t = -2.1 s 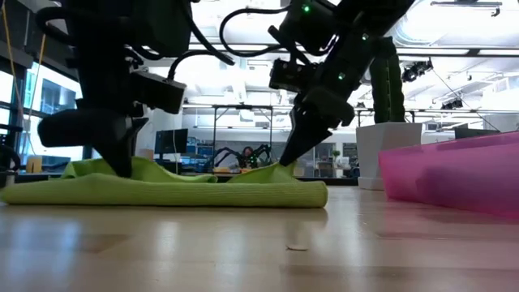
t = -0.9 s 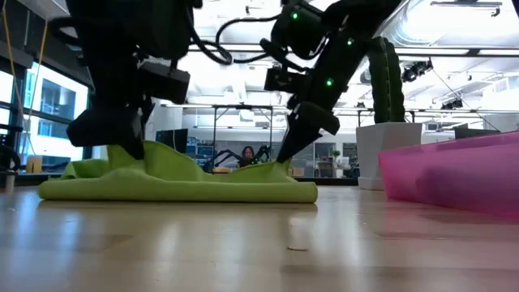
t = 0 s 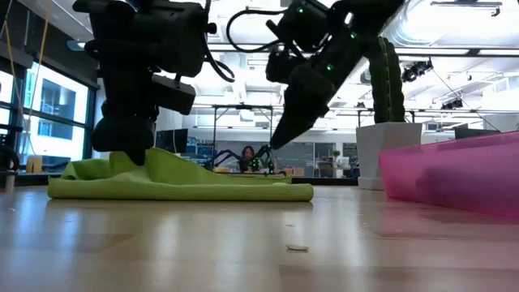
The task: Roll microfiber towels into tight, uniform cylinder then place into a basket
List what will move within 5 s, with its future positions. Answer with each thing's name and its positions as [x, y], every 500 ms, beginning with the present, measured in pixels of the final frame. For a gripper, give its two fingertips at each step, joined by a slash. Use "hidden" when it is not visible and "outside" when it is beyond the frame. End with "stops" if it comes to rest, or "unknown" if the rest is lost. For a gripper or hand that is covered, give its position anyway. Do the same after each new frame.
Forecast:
green microfiber towel: [177, 182] [177, 182] [168, 183] [184, 185] [199, 187] [215, 189] [214, 189] [234, 200] [236, 200] [242, 200] [268, 200]
robot's left gripper: [143, 151]/[143, 151] [142, 151]/[142, 151] [134, 154]/[134, 154] [105, 131]/[102, 142] [150, 166]/[150, 169] [199, 154]/[201, 157] [150, 172]/[149, 178] [197, 171]/[202, 165] [229, 126]/[224, 122] [229, 156]/[224, 157] [218, 187]/[218, 187]
robot's right gripper: [273, 145]/[274, 148] [271, 171]/[273, 172] [268, 195]/[271, 194] [270, 196]/[272, 194] [280, 180]/[281, 173] [269, 155]/[277, 157] [265, 176]/[275, 179] [269, 174]/[276, 172] [278, 154]/[280, 155] [288, 163]/[296, 165] [308, 192]/[312, 188]

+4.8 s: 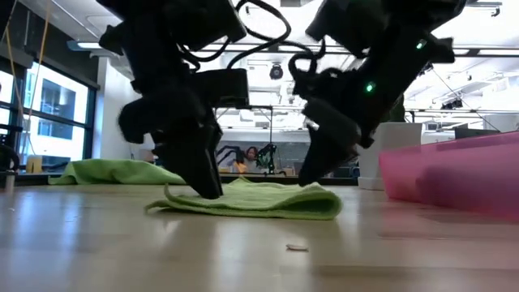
green microfiber towel: [249, 200] [296, 199] [296, 200] [295, 200] [298, 200] [301, 201] [293, 201] [273, 201] [267, 200] [263, 200] [220, 194]
robot's left gripper: [218, 186]/[214, 188] [228, 180]/[230, 177] [221, 139]/[217, 134] [233, 123]/[217, 124] [248, 172]/[230, 182] [241, 201]/[230, 209] [203, 218]/[202, 219] [160, 218]/[159, 219] [153, 216]/[152, 216] [144, 217]/[143, 217] [117, 185]/[116, 185]
robot's right gripper: [300, 183]/[306, 181] [306, 191]/[310, 186] [350, 144]/[341, 144] [395, 172]/[372, 170] [401, 184]/[374, 179] [397, 183]/[371, 177] [353, 169]/[327, 160] [394, 204]/[363, 195] [371, 214]/[341, 202] [356, 217]/[339, 210] [321, 201]/[320, 201]

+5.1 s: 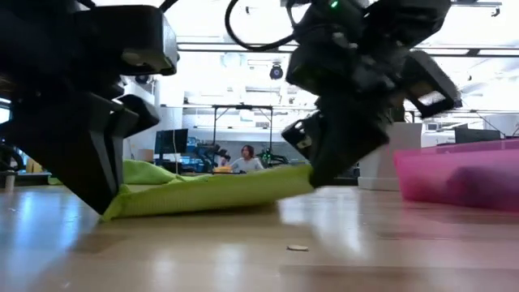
green microfiber towel: [209, 192] [211, 180] [194, 180] [193, 187] [183, 184] [183, 184] [183, 185] [181, 188] [180, 186] [182, 179] [183, 178]
robot's left gripper: [110, 189]/[109, 189] [127, 133]/[126, 133] [99, 157]/[99, 156] [125, 164]/[125, 163] [114, 188]/[114, 188] [118, 189]/[118, 189] [117, 190]/[118, 190] [120, 189]/[121, 189] [138, 164]/[139, 165] [166, 121]/[157, 118] [153, 101]/[136, 103]
robot's right gripper: [312, 186]/[312, 186] [305, 159]/[305, 159] [288, 164]/[288, 164] [272, 196]/[272, 196] [265, 168]/[267, 174] [255, 135]/[249, 137] [236, 171]/[234, 170] [238, 173]/[235, 172] [241, 199]/[238, 195] [241, 199]/[241, 198] [240, 197]/[245, 202]

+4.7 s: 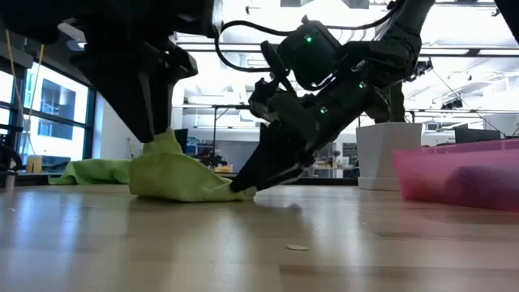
green microfiber towel: [183, 177] [183, 179] [183, 182] [185, 185] [189, 190] [193, 192] [196, 192] [188, 195] [191, 191] [194, 187] [197, 186]
robot's left gripper: [163, 121]/[149, 119] [138, 105]/[124, 105] [189, 134]/[173, 139] [153, 166]/[139, 175] [143, 186]/[127, 193] [140, 194]/[133, 196] [136, 196]/[135, 196] [122, 195]/[121, 195] [131, 167]/[122, 164] [164, 124]/[141, 122] [182, 130]/[168, 136]
robot's right gripper: [240, 197]/[244, 201] [240, 198]/[245, 202] [240, 198]/[245, 203] [241, 199]/[246, 204] [243, 194]/[244, 198] [273, 172]/[260, 170] [262, 176]/[251, 162] [257, 207]/[250, 197] [264, 210]/[264, 210] [257, 187]/[257, 187] [265, 201]/[265, 201]

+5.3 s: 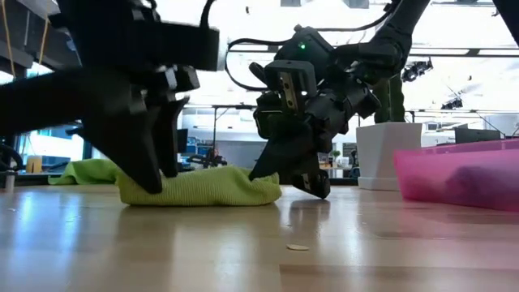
green microfiber towel: [199, 187] [205, 190] [199, 194] [197, 195] [197, 196] [197, 196] [193, 195] [217, 191] [231, 191] [243, 193] [239, 193]
robot's left gripper: [175, 156]/[162, 168] [170, 173]/[160, 185] [130, 205]/[117, 208] [139, 205]/[134, 206] [136, 205]/[132, 205] [131, 202]/[128, 201] [143, 176]/[137, 172] [155, 153]/[143, 156] [170, 138]/[153, 147] [198, 174]/[182, 189] [144, 199]/[143, 199]
robot's right gripper: [265, 202]/[266, 203] [267, 204]/[267, 204] [285, 153]/[280, 164] [298, 155]/[286, 146] [276, 184]/[258, 166] [270, 193]/[261, 181] [276, 204]/[276, 204] [288, 200]/[288, 201] [299, 201]/[299, 202] [301, 202]/[301, 203] [304, 185]/[303, 195]

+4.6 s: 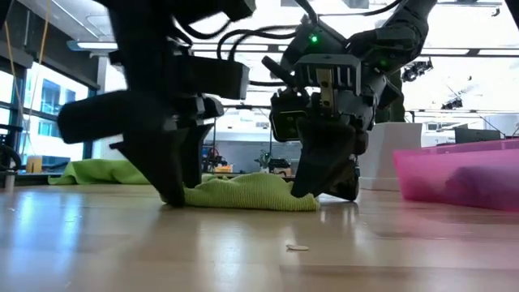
green microfiber towel: [246, 193] [238, 193] [230, 192] [225, 193] [222, 195] [219, 195] [217, 194] [214, 193] [209, 197] [234, 194] [243, 189]
robot's left gripper: [189, 185]/[172, 197] [146, 199]/[145, 199] [146, 186]/[145, 185] [144, 193]/[144, 192] [155, 179]/[155, 177] [152, 180]/[152, 178] [151, 179]/[151, 177] [151, 162]/[151, 160] [118, 166]/[116, 153] [149, 178]/[137, 166] [188, 101]/[174, 97]
robot's right gripper: [302, 203]/[302, 203] [310, 175]/[308, 186] [329, 136]/[312, 135] [307, 167]/[291, 159] [294, 205]/[280, 193] [275, 188]/[266, 178] [286, 198]/[270, 183] [296, 215]/[278, 198] [304, 218]/[302, 218] [307, 204]/[307, 206] [305, 195]/[306, 197]

